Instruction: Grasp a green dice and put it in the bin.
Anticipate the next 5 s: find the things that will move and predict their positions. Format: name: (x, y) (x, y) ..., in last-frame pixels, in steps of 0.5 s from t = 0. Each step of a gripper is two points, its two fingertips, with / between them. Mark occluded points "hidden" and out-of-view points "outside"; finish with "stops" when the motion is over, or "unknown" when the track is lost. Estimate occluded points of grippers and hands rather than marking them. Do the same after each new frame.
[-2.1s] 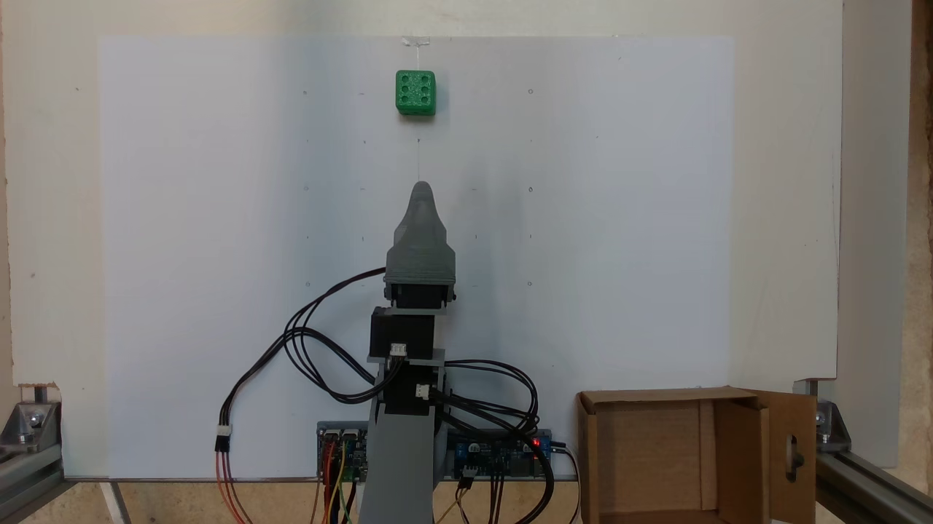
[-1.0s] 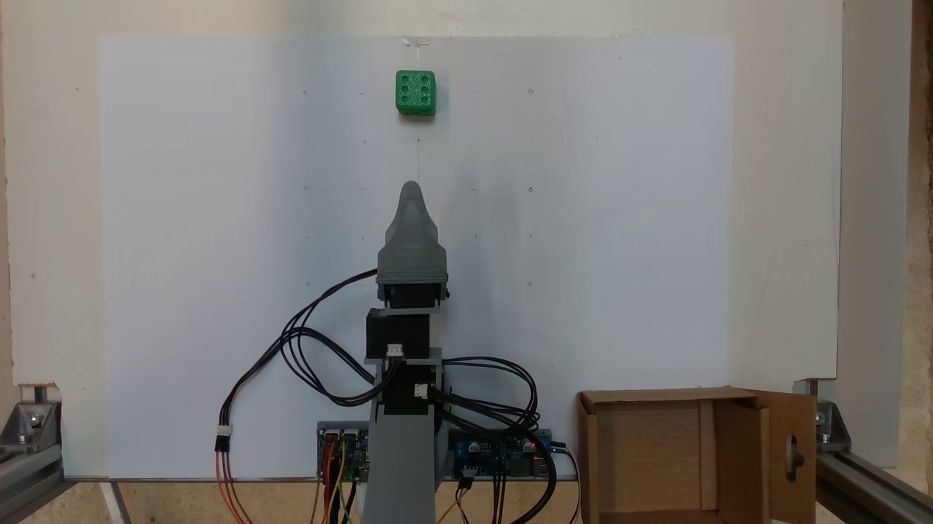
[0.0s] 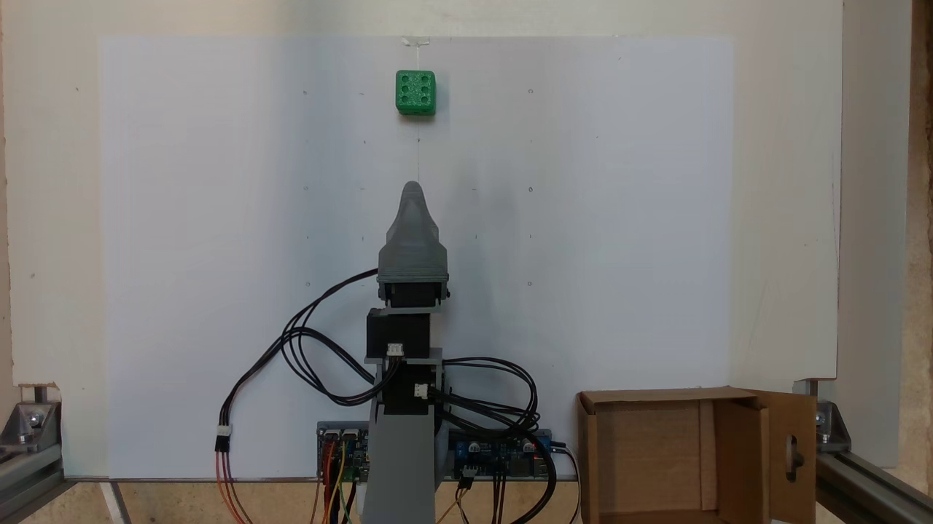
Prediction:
gripper: (411, 209)/(410, 202) (438, 131)/(433, 154) (435, 102)/(428, 158) (431, 81)/(421, 144) (434, 56)/(420, 121) (391, 31)/(386, 99) (392, 34)/(387, 99) (410, 22)/(402, 88) (414, 28)/(405, 91) (415, 35)/(407, 96) (417, 43)/(408, 101)

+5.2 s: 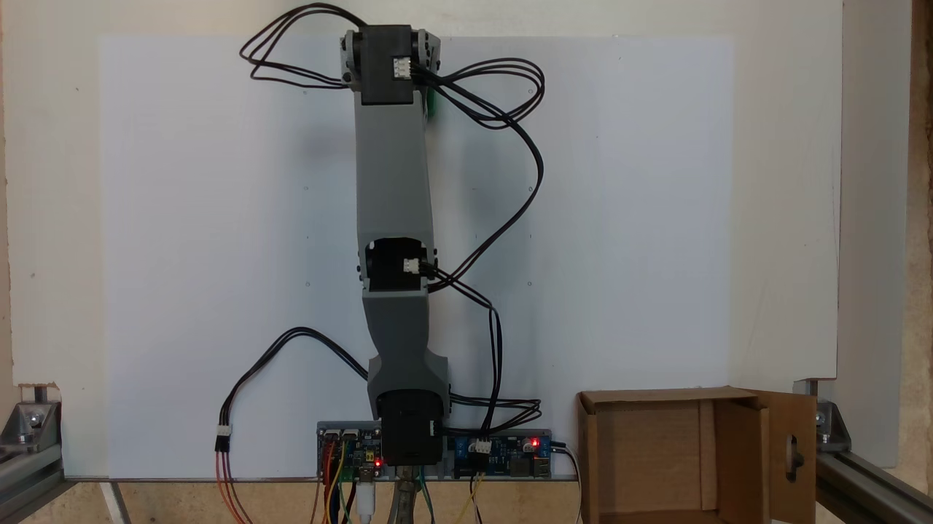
gripper: (417, 44)/(408, 102) (418, 43)/(410, 100) (420, 47)/(412, 103) (423, 54)/(414, 109) (423, 51)/(414, 105) (426, 55)/(417, 109) (425, 61)/(418, 109) (425, 62)/(418, 104) (423, 71)/(418, 101) stops

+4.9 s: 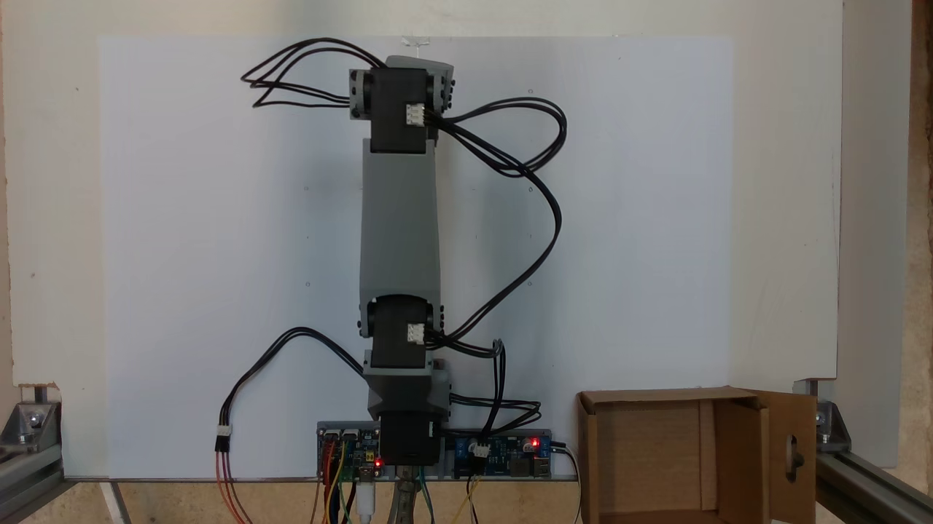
green dice: hidden hidden hidden (659, 365) (669, 448) (695, 439) (670, 436) (659, 434) stops
gripper: (422, 77)/(417, 107) (472, 88)/(461, 118) (625, 197)/(600, 219) (717, 380)/(683, 387) (696, 454)/(664, 457) (736, 457)/(677, 463) (783, 391)/(715, 396) (617, 145)/(570, 188) (359, 74)/(365, 136) (430, 117)/(422, 155) (428, 133)/(422, 155)

